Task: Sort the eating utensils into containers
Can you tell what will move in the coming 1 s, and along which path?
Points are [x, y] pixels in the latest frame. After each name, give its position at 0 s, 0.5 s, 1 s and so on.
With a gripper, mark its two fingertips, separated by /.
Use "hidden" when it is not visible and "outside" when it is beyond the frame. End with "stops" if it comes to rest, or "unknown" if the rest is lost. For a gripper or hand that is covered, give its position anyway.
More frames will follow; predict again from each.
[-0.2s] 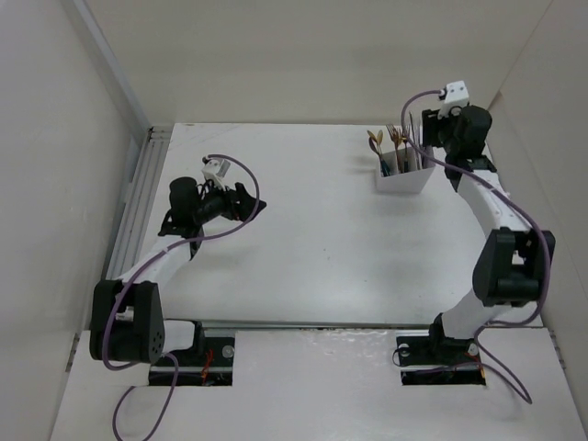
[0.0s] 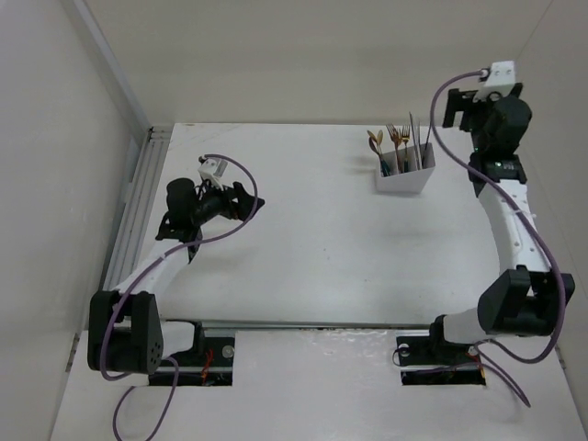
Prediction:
robot's left gripper: [241, 191]/[263, 199] [208, 193]/[238, 196] [204, 205]/[235, 207]
robot's right gripper: [453, 100]/[492, 98] [540, 152]/[576, 172] [552, 148]/outside

